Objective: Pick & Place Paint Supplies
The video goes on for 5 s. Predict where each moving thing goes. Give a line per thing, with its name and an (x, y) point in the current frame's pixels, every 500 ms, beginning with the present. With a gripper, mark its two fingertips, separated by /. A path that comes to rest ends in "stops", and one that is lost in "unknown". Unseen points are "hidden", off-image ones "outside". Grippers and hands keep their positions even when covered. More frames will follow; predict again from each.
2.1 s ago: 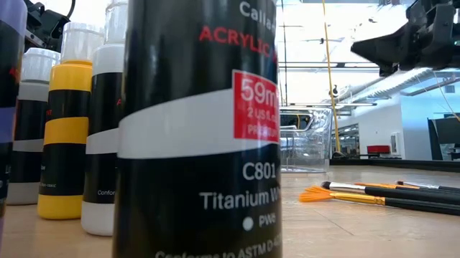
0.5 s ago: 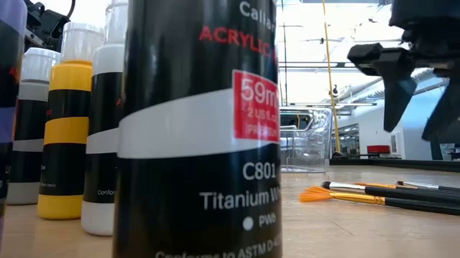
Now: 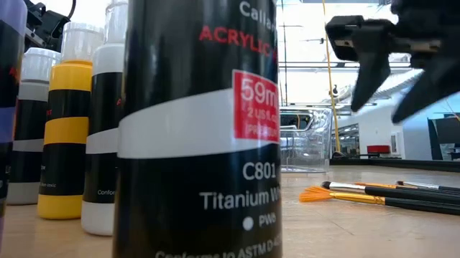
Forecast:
orange fan brush: (399, 203) (399, 203) (399, 203) (399, 203) (401, 202) (411, 199) (422, 197) stops
flat orange-bristled brush with gold ferrule: (421, 189) (421, 189) (421, 189) (421, 189) (422, 189) (428, 188) (446, 184) (451, 181) (451, 181) (442, 169) (417, 140)
right gripper: (354, 111)/(394, 122) (320, 91)/(344, 89) (404, 116)/(416, 118) (454, 130)/(459, 136) outside outside outside (402, 96)/(411, 98) (425, 139)/(437, 141) (428, 156)/(441, 158) (391, 116)/(401, 118)

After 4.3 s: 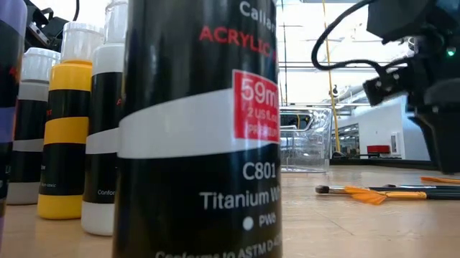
flat orange-bristled brush with gold ferrule: (451, 181) (427, 151) (403, 122) (383, 99) hidden hidden hidden hidden hidden hidden hidden
right gripper: (443, 172)/(457, 173) (406, 132)/(417, 134) (369, 92)/(377, 95) (339, 60)/(344, 63) outside outside outside outside outside (234, 18)/(236, 20) (241, 6)/(248, 4)
left gripper: (137, 63)/(139, 63) (136, 62)/(139, 62) (136, 60)/(138, 60) (136, 58)/(139, 58) (138, 55)/(144, 55) (151, 43)/(158, 43) (187, 18)/(195, 18) (208, 11)/(217, 11) (212, 14)/(221, 14) (215, 16)/(219, 16) (216, 16)/(218, 16)

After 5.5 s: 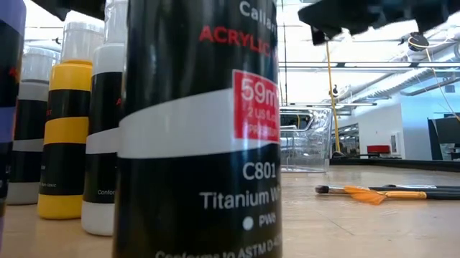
right gripper: (299, 17)/(300, 11) (327, 30)/(327, 25) (349, 40)/(349, 35) stops
left gripper: (208, 18)/(211, 18) (202, 34)/(205, 34) (198, 47)/(201, 47) (198, 51)/(201, 51) (199, 54)/(202, 54) (200, 58)/(205, 58) (198, 50)/(206, 50) (195, 35)/(204, 35) (175, 31)/(183, 31) (149, 45)/(157, 45) (138, 56)/(145, 56)

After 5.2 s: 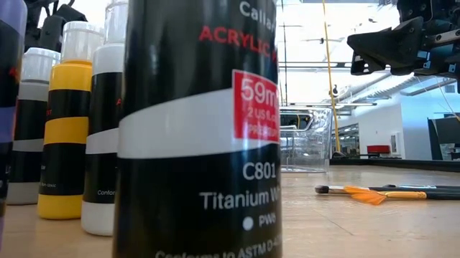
right gripper: (349, 43)/(348, 39) (340, 53)/(339, 50) (331, 64)/(330, 61) (327, 68)/(327, 65) (327, 68)/(327, 65) (327, 67)/(327, 64) (328, 70)/(328, 67) (338, 81)/(340, 81) outside outside outside

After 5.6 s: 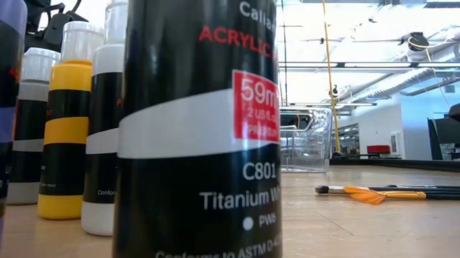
small dark-tipped brush with silver ferrule: (433, 187) (434, 183) (435, 180) (400, 124) (329, 46) hidden hidden hidden hidden hidden hidden
thin orange-tipped brush with gold ferrule: (405, 188) (405, 188) (405, 188) (393, 183) (371, 179) (360, 177) (354, 176) stops
right gripper: outside outside outside (430, 129)/(435, 132) (321, 46)/(323, 49) (268, 23)/(271, 26) (251, 19)/(254, 21) (248, 21)/(250, 23) (251, 27)/(253, 30) (252, 26)/(254, 28) (252, 23)/(254, 25)
left gripper: (139, 60)/(142, 60) (139, 60)/(142, 60) (139, 60)/(142, 60) (142, 56)/(145, 56) (160, 38)/(167, 38) (201, 17)/(209, 17) (216, 12)/(225, 12) (222, 11)/(230, 11) stops

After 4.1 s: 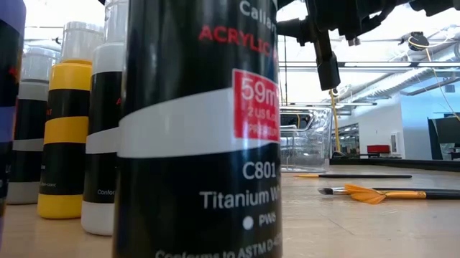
small dark-tipped brush with silver ferrule: hidden hidden hidden hidden (407, 165) (389, 167) (360, 170) (331, 173) stops
thin orange-tipped brush with gold ferrule: (354, 176) (353, 176) (352, 176) (352, 176) (352, 176) (352, 176) (352, 176) (352, 176) (352, 176) (356, 176) (348, 160)
right gripper: (252, 29)/(254, 31) (252, 26)/(254, 28) (252, 23)/(254, 25) (250, 20)/(253, 23) (240, 23)/(245, 22) (258, 47)/(266, 45) (298, 84)/(308, 84) (338, 121)/(349, 123) (375, 169)/(391, 174) (385, 177)/(391, 179) (362, 160)/(368, 162)
left gripper: (223, 11)/(231, 11) (223, 11)/(231, 11) (224, 11)/(230, 11) (225, 11)/(229, 11) (226, 12)/(229, 12) (217, 14)/(220, 14) (202, 16)/(205, 16) (187, 18)/(190, 18) stops

